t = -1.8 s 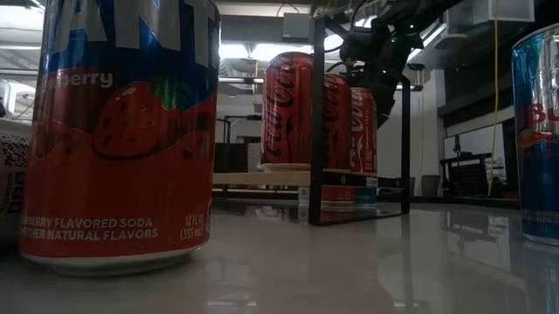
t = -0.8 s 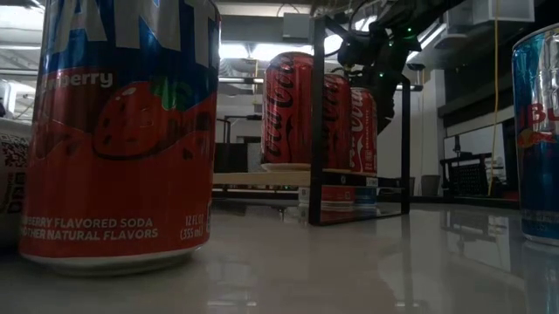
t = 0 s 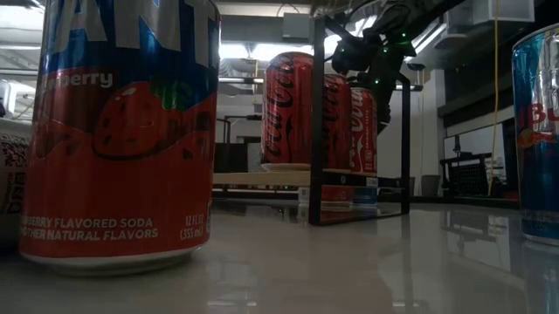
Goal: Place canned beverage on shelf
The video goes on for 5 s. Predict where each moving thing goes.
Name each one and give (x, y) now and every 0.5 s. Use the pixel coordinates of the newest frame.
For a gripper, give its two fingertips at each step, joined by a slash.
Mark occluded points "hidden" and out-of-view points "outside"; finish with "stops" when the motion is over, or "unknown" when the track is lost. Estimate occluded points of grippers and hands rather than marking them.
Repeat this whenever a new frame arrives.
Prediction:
blue and silver slim can: (364, 160) (360, 145) (348, 101) (328, 63) (327, 77) hidden hidden hidden hidden hidden hidden
robot's right gripper: (352, 151)/(358, 152) (353, 132)/(359, 134) (340, 75)/(348, 81) (315, 38)/(322, 50) (308, 58)/(318, 71) (308, 85)/(318, 96) (303, 86)/(313, 97) (303, 103)/(313, 112) (299, 108)/(310, 116) stops

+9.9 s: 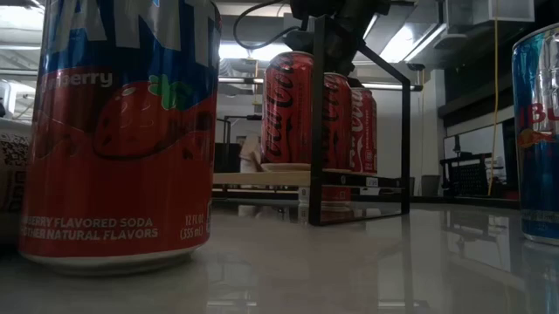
robot's right gripper: (296, 109)/(314, 120) (293, 107)/(316, 122) (292, 106)/(317, 122) (293, 100)/(318, 117) (302, 67)/(324, 87) (371, 29)/(389, 47) outside outside/(468, 17) (492, 24)/(512, 64) (510, 43)/(527, 86) (536, 38)/(541, 85)

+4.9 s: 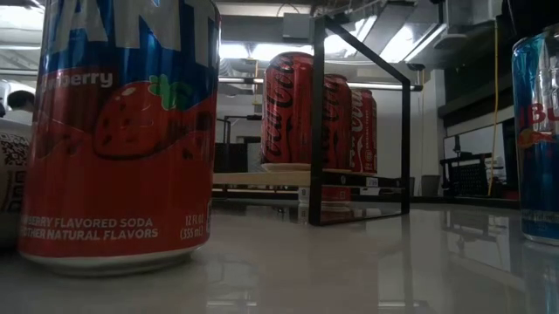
blue Red Bull can: (547, 136) (547, 136) (547, 136) (547, 136) (546, 135) (533, 109) hidden hidden (291, 45) hidden hidden
robot's left gripper: (200, 52)/(202, 43) (200, 52)/(202, 43) (200, 52)/(202, 43) (200, 52)/(202, 43) (200, 52)/(202, 43) (200, 52)/(202, 43) (200, 52)/(202, 43) (200, 52)/(202, 43) (207, 68)/(209, 61) (223, 102)/(225, 98) (239, 127)/(243, 125)
robot's right gripper: (527, 42)/(538, 86) (551, 32)/(546, 82) (557, 30)/(549, 81) outside/(554, 109) (557, 83)/(551, 107) (544, 71)/(542, 95) outside outside outside/(304, 20) (287, 51)/(294, 66) (285, 63)/(292, 75)

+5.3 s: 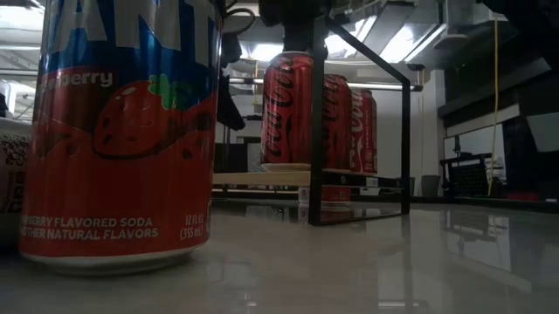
robot's left gripper: (237, 131)/(240, 130) (207, 147)/(205, 149) (188, 151)/(181, 154) (185, 150)/(175, 152) (185, 149)/(175, 152) (185, 149)/(175, 152) (185, 149)/(175, 152) (187, 148)/(178, 150) (189, 147)/(180, 149) stops
robot's right gripper: (285, 73)/(291, 84) (286, 83)/(292, 93) (284, 89)/(290, 98) (286, 101)/(289, 109) (285, 102)/(289, 111) (283, 101)/(288, 110) (274, 76)/(280, 88) (309, 60)/(313, 65) (326, 103)/(333, 103) (322, 131)/(329, 131) (315, 133)/(321, 135)

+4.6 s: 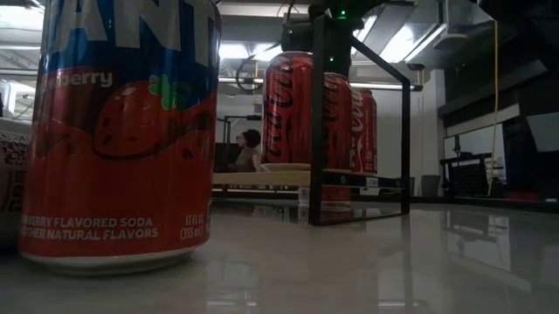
robot's left gripper: (190, 147)/(181, 149) (192, 146)/(183, 148) (192, 146)/(183, 148) (192, 146)/(183, 148) (196, 144)/(188, 145) (196, 144)/(189, 145) (196, 144)/(188, 145) (197, 143)/(189, 144) stops
robot's right gripper: (322, 134)/(329, 135) (315, 133)/(320, 135) (317, 126)/(323, 127) (314, 59)/(319, 68) outside/(348, 6) outside outside outside outside outside outside

